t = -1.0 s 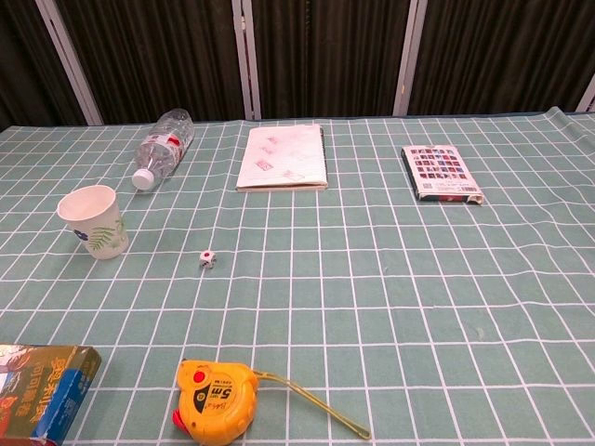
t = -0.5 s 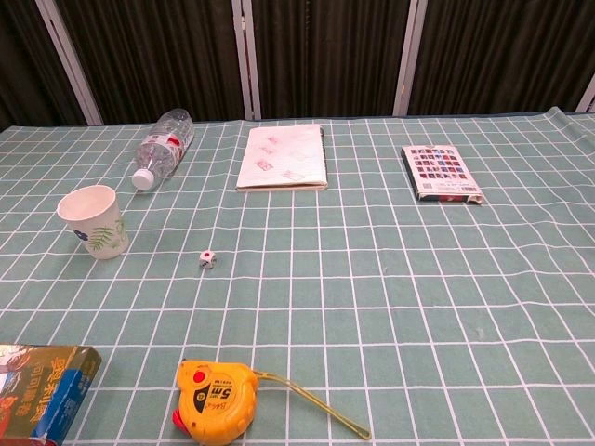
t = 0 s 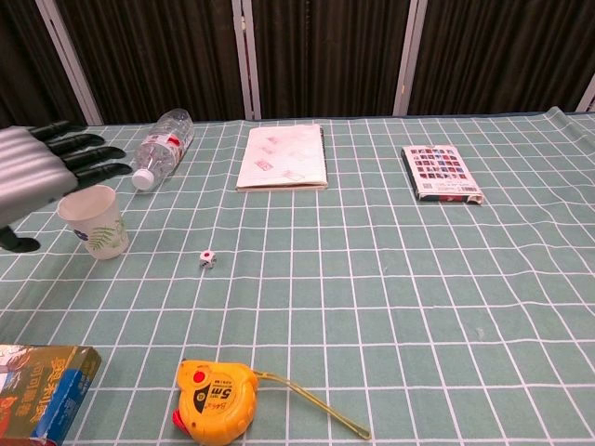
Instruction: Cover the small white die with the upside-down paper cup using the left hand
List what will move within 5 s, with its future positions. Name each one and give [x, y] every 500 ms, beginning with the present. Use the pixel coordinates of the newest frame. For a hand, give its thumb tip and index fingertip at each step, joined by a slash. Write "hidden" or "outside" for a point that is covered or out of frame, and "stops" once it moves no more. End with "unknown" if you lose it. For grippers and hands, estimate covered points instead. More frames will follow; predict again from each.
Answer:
floral paper cup: [95, 221] [95, 221] [93, 215] [105, 199] [107, 208] [110, 217] [104, 225] [99, 239] [93, 247] [100, 224] [151, 182]
left robot hand: [38, 245]/[131, 169] [85, 238]/[165, 194] [80, 232]/[122, 194] [99, 223]/[115, 179] [106, 228]/[112, 189] [83, 223]/[114, 130] [71, 242]/[139, 159] [95, 268]/[161, 189] [98, 273]/[131, 230] [111, 245]/[132, 202] [171, 191]/[166, 146]

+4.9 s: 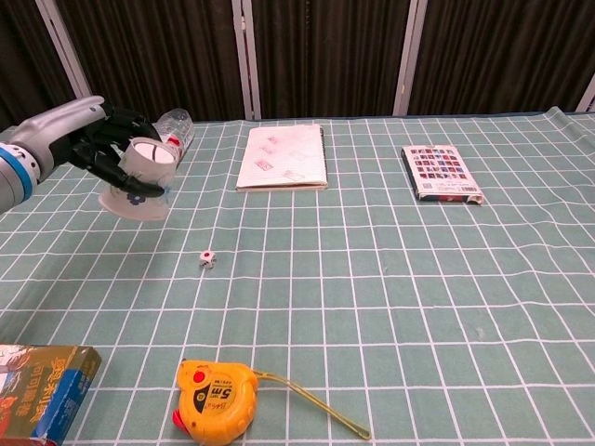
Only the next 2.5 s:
floral paper cup: [140, 180] [185, 193] [200, 216] [207, 229] [211, 238] [211, 238]
left robot hand: [164, 191]/[160, 145] [198, 196]/[190, 155] [209, 214]/[201, 167] [185, 202]/[179, 125] [170, 194]/[165, 100] outside

